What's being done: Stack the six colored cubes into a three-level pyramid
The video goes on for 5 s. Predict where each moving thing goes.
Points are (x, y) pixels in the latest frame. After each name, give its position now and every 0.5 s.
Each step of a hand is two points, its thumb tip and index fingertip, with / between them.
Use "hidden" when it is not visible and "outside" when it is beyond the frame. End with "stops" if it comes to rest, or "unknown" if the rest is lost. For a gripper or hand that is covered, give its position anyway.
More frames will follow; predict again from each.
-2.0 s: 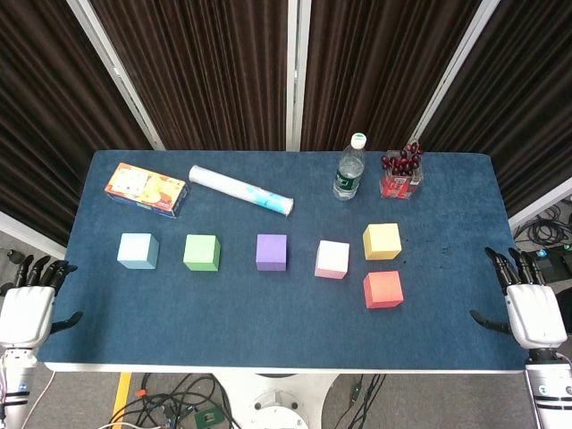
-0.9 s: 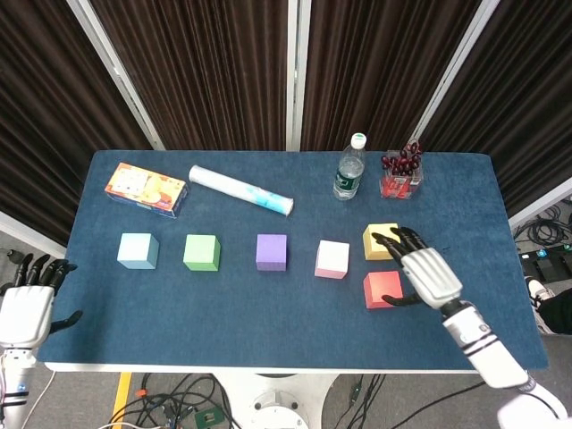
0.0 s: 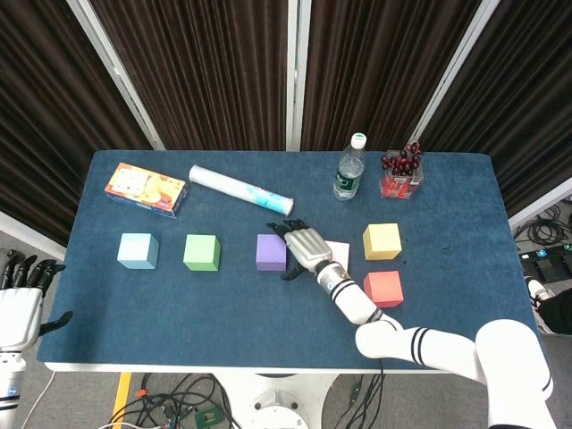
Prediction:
green cube: (202, 253) (202, 253) (202, 253) (202, 253) (202, 253) (202, 253) (202, 253) (206, 252) (225, 253) (235, 256) (238, 256)
left robot hand: (71, 313)/(64, 266) (71, 312)/(63, 265) (73, 311)/(67, 264) (88, 300)/(87, 254) (133, 278)/(142, 233) (175, 262)/(192, 219) (187, 269)/(203, 229) (197, 267)/(209, 230) (214, 268)/(227, 231) (225, 270)/(238, 233) (230, 271)/(242, 234)
right robot hand: (282, 277)/(267, 224) (271, 267)/(262, 229) (273, 275)/(264, 230) (283, 280)/(269, 226) (322, 261)/(311, 202) (373, 251)/(369, 189) (380, 257)/(378, 196) (382, 259)/(381, 198) (385, 259)/(384, 198) (388, 259)/(387, 198) (390, 259)/(390, 198)

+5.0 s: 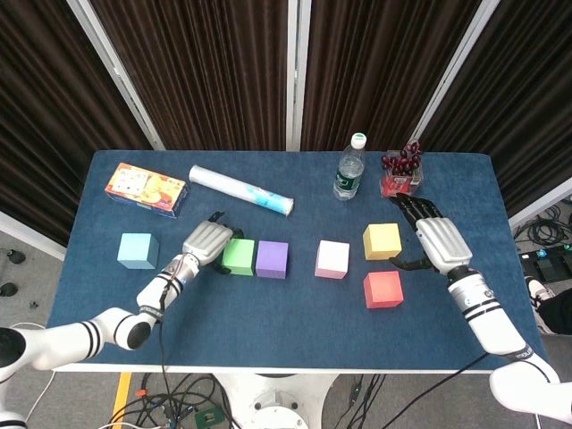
left robot hand: (230, 271)/(242, 234) (231, 272)/(245, 235) (236, 272)/(248, 234) (237, 272)/(248, 234) (238, 272)/(249, 234) (239, 272)/(253, 234) (237, 271)/(253, 230) (192, 249)/(201, 202) (133, 244)/(136, 192) (129, 247)/(131, 196) (129, 246)/(130, 195)
right robot hand: (390, 259)/(390, 198) (391, 259)/(391, 198) (393, 258)/(394, 198) (395, 258)/(396, 198) (396, 258)/(398, 198) (397, 258)/(399, 198) (398, 258)/(402, 198) (377, 267)/(376, 209) (347, 281)/(342, 223) (330, 274)/(327, 220) (329, 275)/(322, 224)

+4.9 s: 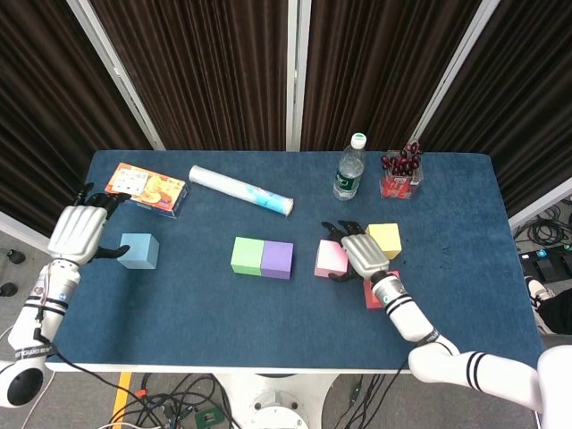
pink cube: (332, 259) (327, 258) (316, 260) (311, 262) (307, 260) (304, 261) stops
right robot hand: (329, 275)/(323, 223) (326, 273)/(317, 225) (315, 275)/(306, 227) (310, 276)/(301, 229) (306, 274)/(296, 227) (303, 275)/(292, 228) (301, 276)/(291, 230) (300, 274)/(290, 228) (300, 274)/(290, 227) (301, 274)/(290, 228) (309, 273)/(298, 225)

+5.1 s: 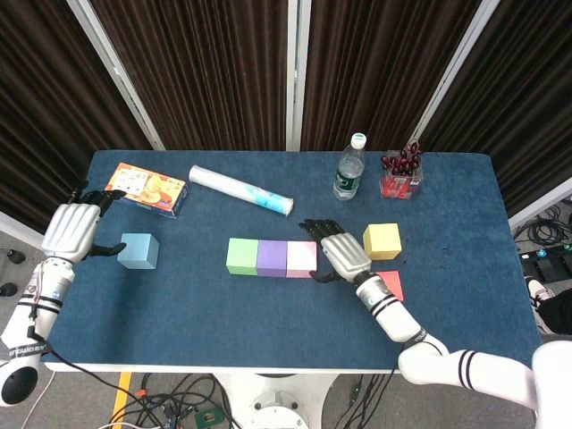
yellow cube: (382, 241) (382, 241) (382, 241) (382, 241) (382, 241) (374, 236) (347, 232) (319, 239) (299, 250) (290, 248) (286, 248)
left robot hand: (125, 244)/(125, 193) (121, 248)/(122, 196) (122, 252)/(123, 200) (125, 254)/(128, 203) (125, 254)/(128, 203) (132, 254)/(137, 204) (139, 257)/(146, 207) (139, 257)/(147, 208) (139, 257)/(146, 207) (137, 257)/(143, 207) (134, 257)/(139, 207)
right robot hand: (310, 273)/(299, 224) (394, 256)/(393, 195) (404, 260)/(397, 203) (399, 262)/(389, 208) (383, 256)/(377, 220) (376, 251)/(371, 215) (350, 246)/(344, 210) (324, 254)/(315, 214) (301, 265)/(295, 225) (292, 263)/(286, 223) (290, 265)/(278, 212)

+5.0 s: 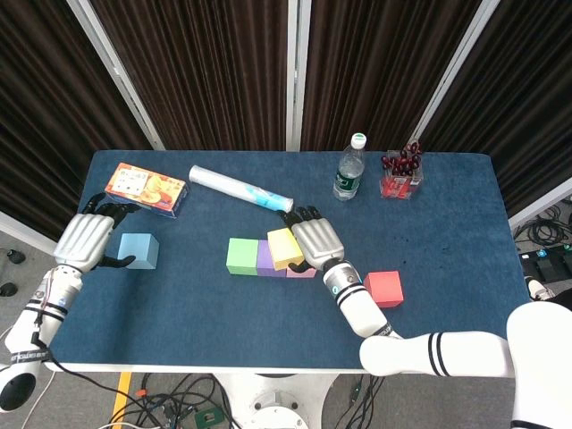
right robot hand: (290, 265)/(278, 212) (296, 266)/(283, 206) (298, 265)/(284, 209) (295, 264)/(284, 212) (294, 262)/(289, 216) (293, 261)/(290, 219) (292, 264)/(290, 222) (292, 266)/(289, 225) (291, 265)/(287, 224) stops

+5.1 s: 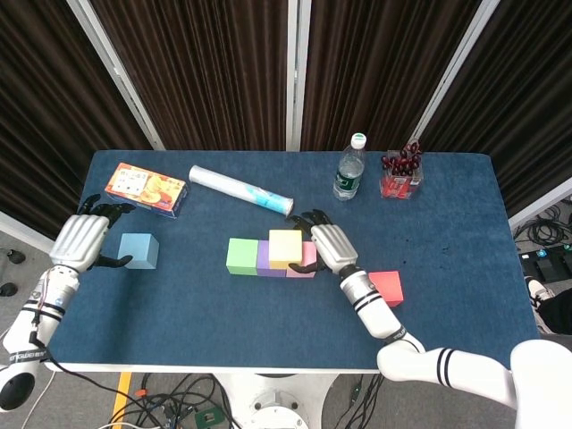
light blue cube: (139, 251) (139, 251) (139, 251) (139, 251) (139, 251) (139, 248) (159, 242) (195, 240) (226, 243) stops
left robot hand: (131, 256)/(135, 207) (135, 259)/(139, 210) (135, 265)/(142, 216) (120, 269)/(128, 221) (128, 266)/(132, 224) (134, 262)/(138, 228) (154, 256)/(155, 223) (190, 254)/(191, 218) (220, 258)/(224, 221) (223, 257)/(227, 220) (224, 259)/(230, 222)
right robot hand: (290, 265)/(286, 219) (304, 261)/(302, 202) (338, 246)/(338, 183) (364, 238)/(370, 176) (367, 239)/(374, 178) (370, 240)/(378, 180) (371, 236)/(381, 176) (378, 235)/(388, 174) (386, 234)/(398, 173) stops

